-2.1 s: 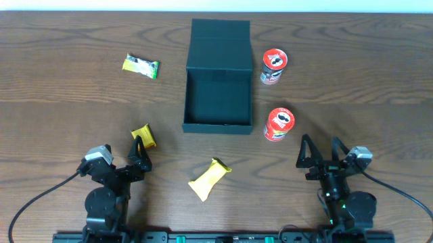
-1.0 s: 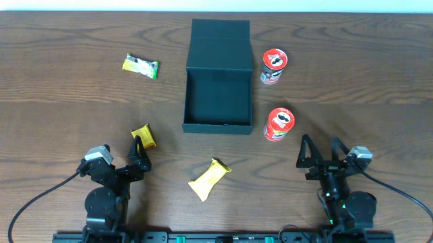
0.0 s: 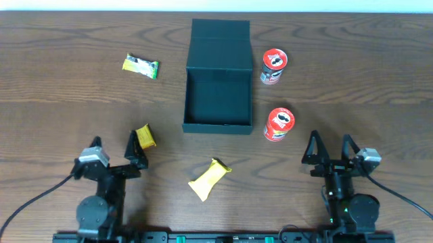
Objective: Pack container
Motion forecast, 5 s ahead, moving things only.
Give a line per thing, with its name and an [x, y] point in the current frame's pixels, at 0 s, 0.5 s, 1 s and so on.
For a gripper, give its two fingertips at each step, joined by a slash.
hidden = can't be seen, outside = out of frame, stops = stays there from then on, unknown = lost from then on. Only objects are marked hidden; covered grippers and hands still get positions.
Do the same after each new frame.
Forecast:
red Pringles can: [279, 124] [279, 124] [279, 124] [279, 124] [279, 124] [279, 124] [280, 125] [278, 123] [274, 114] [266, 95] [241, 94]
left gripper: [97, 137]/[133, 131] [60, 110]/[111, 106] [68, 72]/[121, 71] [116, 90]/[154, 90] [139, 89]/[175, 89] stops
right gripper: [315, 131]/[347, 135] [361, 114]/[407, 122] [353, 79]/[398, 82] [301, 99]/[335, 109] [269, 100]/[302, 113] [269, 111]/[299, 125] [271, 113]/[295, 127] [270, 111]/[292, 124] [268, 101]/[290, 116] [261, 82]/[283, 99] [239, 81]/[260, 100]

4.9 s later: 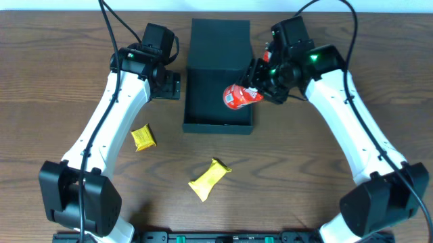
red Pringles can: [244, 95] [233, 94] [222, 93] [217, 92] stops
dark Pringles can with red lid: [273, 66] hidden hidden [273, 66] [274, 66] [281, 63] [297, 55] [313, 47] stops
right gripper: [241, 82]/[262, 100] [232, 81]/[251, 98] [222, 79]/[240, 97] [222, 71]/[244, 87] [253, 49]/[284, 60] [265, 57]/[292, 64] [287, 43]/[313, 55] [309, 29]/[334, 46] [311, 27]/[336, 45] [309, 27]/[333, 46] [308, 29]/[330, 47]

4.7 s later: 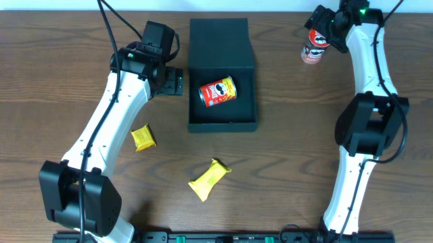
dark Pringles can with red lid: [316, 46] [315, 47] [313, 48] [307, 49] [291, 53] [276, 60] [254, 79] [225, 95] [219, 104] [222, 103] [226, 106]
right gripper: [309, 27]/[332, 46] [308, 31]/[329, 48] [308, 35]/[327, 50] [304, 37]/[321, 52] [290, 39]/[308, 57] [276, 45]/[294, 65] [253, 62]/[273, 81] [222, 78]/[245, 95] [216, 89]/[239, 103] [217, 90]/[242, 106] [221, 94]/[243, 111]

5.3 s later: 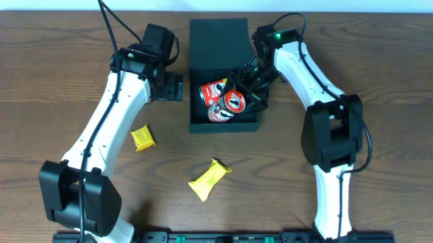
dark Pringles can with red lid: [227, 106] [212, 109] [211, 109] [211, 109] [211, 109] [212, 109] [215, 108] [215, 108] [213, 109] [210, 110] [208, 110]
left gripper: [141, 88]/[177, 88] [141, 88]/[177, 88] [141, 88]/[177, 88] [141, 88]/[177, 88] [141, 88]/[177, 88] [141, 88]/[177, 88] [141, 88]/[177, 88] [143, 88]/[179, 89] [148, 88]/[183, 89] [153, 88]/[187, 89] [156, 88]/[189, 88]
right gripper: [222, 93]/[244, 112] [224, 80]/[238, 99] [228, 90]/[235, 92] [222, 103]/[228, 104] [224, 106]/[229, 106] [221, 107]/[227, 107] [225, 106]/[231, 106] [229, 103]/[235, 103] [235, 97]/[240, 99] [240, 92]/[245, 94] [233, 97]/[238, 99]

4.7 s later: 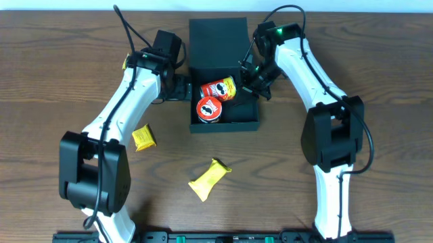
dark Pringles can with red lid: [209, 110] [208, 110] [209, 110] [213, 110] [220, 110] [223, 111] [222, 112] [223, 112] [223, 112] [227, 112] [230, 112]
left gripper: [155, 88]/[188, 89] [156, 87]/[190, 88] [156, 87]/[190, 87] [156, 87]/[190, 87] [156, 87]/[190, 87] [156, 87]/[190, 87] [156, 87]/[189, 87] [154, 88]/[187, 87] [150, 88]/[183, 88] [141, 89]/[175, 87] [133, 90]/[166, 87]
right gripper: [242, 90]/[248, 92] [226, 102]/[231, 103] [219, 108]/[225, 108] [227, 106]/[233, 106] [239, 103]/[244, 103] [235, 103]/[240, 103] [211, 110]/[217, 109] [199, 114]/[204, 113] [198, 113]/[204, 112] [202, 113]/[207, 112] [205, 113]/[210, 111]

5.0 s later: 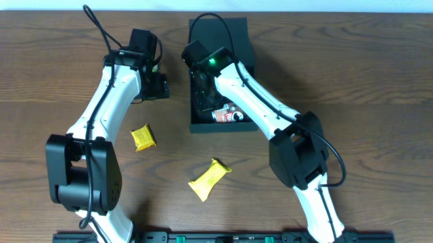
red Pringles can: [219, 91] [219, 90] [219, 90] [219, 89] [219, 88] [222, 89] [227, 89] [233, 87] [238, 86] [242, 85] [244, 85]
dark Pringles can with red lid: [230, 112] [233, 112] [236, 111] [239, 110] [239, 110] [238, 110] [238, 110] [239, 110] [242, 109] [245, 108] [246, 108]
right gripper: [205, 113]/[210, 111] [207, 115]/[213, 113] [210, 117]/[215, 115] [212, 111]/[217, 110] [206, 108]/[211, 107] [199, 102]/[204, 101] [204, 97]/[209, 96] [209, 94]/[215, 93] [215, 91]/[220, 90] [218, 90]/[223, 89] [222, 95]/[227, 94]

